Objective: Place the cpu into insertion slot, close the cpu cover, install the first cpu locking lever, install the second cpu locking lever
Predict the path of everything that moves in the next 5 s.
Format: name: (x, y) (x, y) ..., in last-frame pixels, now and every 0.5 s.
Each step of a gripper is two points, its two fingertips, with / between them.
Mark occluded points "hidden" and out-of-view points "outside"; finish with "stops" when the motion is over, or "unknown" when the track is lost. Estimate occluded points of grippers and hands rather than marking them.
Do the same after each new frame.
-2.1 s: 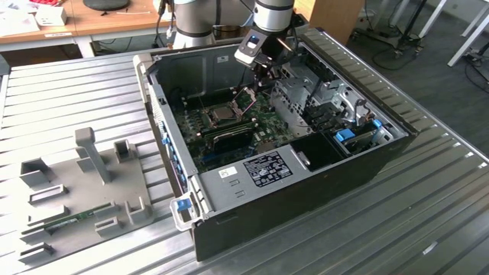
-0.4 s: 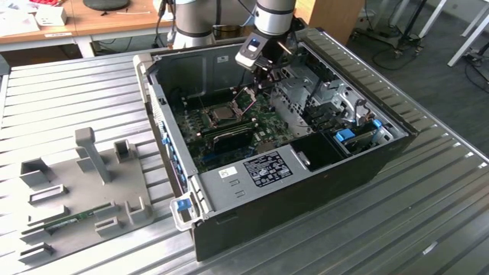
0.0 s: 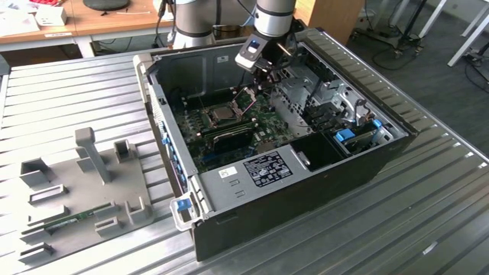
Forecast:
metal cpu socket cover: (244, 101) (244, 101) (244, 101) (244, 101) (244, 101) (243, 100) (241, 100) (238, 100) (234, 104) (230, 107) (226, 111)
gripper: (259, 93)/(259, 93) (259, 93)/(259, 93) (258, 92)/(258, 92) (257, 92)/(257, 92) (257, 92)/(257, 92) (255, 93)/(254, 93) (250, 94)/(250, 94) (245, 95)/(244, 95) stops

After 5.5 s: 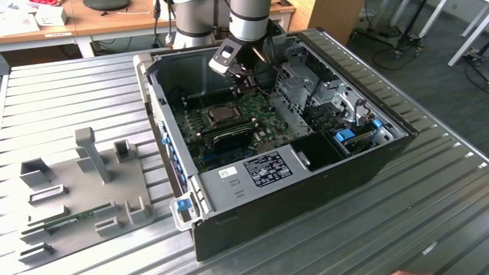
gripper: (240, 96)/(240, 96) (239, 96)/(239, 96) (238, 97)/(238, 96) (234, 98)/(234, 98) (229, 99)/(229, 99) stops

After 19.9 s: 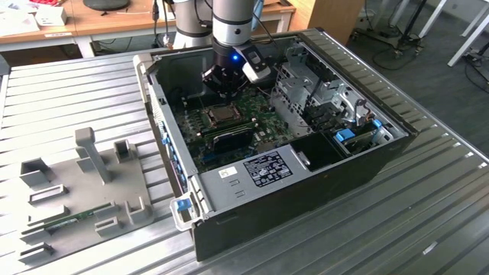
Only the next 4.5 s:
gripper: (228, 102)/(228, 102) (228, 102)/(228, 102) (228, 102)/(227, 102) (227, 102)/(227, 102) (227, 102)/(226, 102) (226, 103)/(225, 103) (223, 104)/(223, 104) (220, 106)/(219, 106) stops

